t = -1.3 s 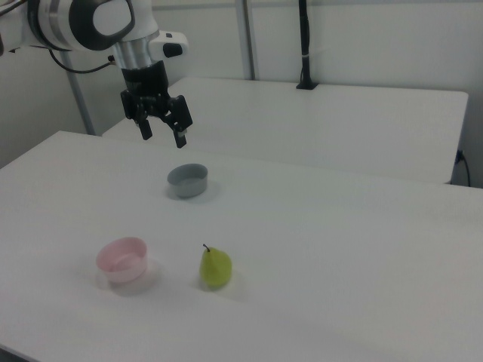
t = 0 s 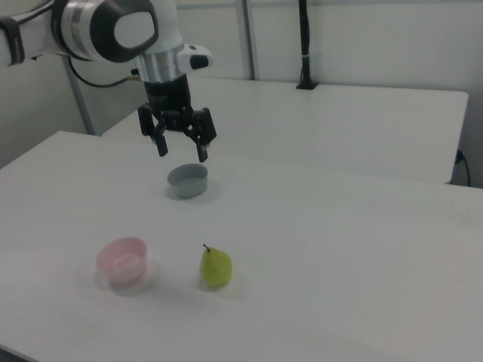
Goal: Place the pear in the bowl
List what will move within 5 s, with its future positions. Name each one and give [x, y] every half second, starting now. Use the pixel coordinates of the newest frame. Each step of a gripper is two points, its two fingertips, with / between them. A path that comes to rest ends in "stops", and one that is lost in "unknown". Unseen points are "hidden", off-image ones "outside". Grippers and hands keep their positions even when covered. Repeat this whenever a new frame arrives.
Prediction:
green pear: [216, 267] [216, 267] [216, 267] [217, 268] [216, 263] [211, 245] [190, 237] [153, 237] [122, 238] [124, 248] [125, 258]
gripper: [202, 158]/[166, 154] [211, 213]/[174, 208] [226, 251]/[190, 248] [235, 267]/[200, 263] [232, 271]/[205, 268] [230, 258]/[202, 255] [205, 230]/[176, 228] [148, 226]/[123, 225] [133, 242]/[108, 242] [135, 250]/[110, 250] [138, 243]/[106, 244]

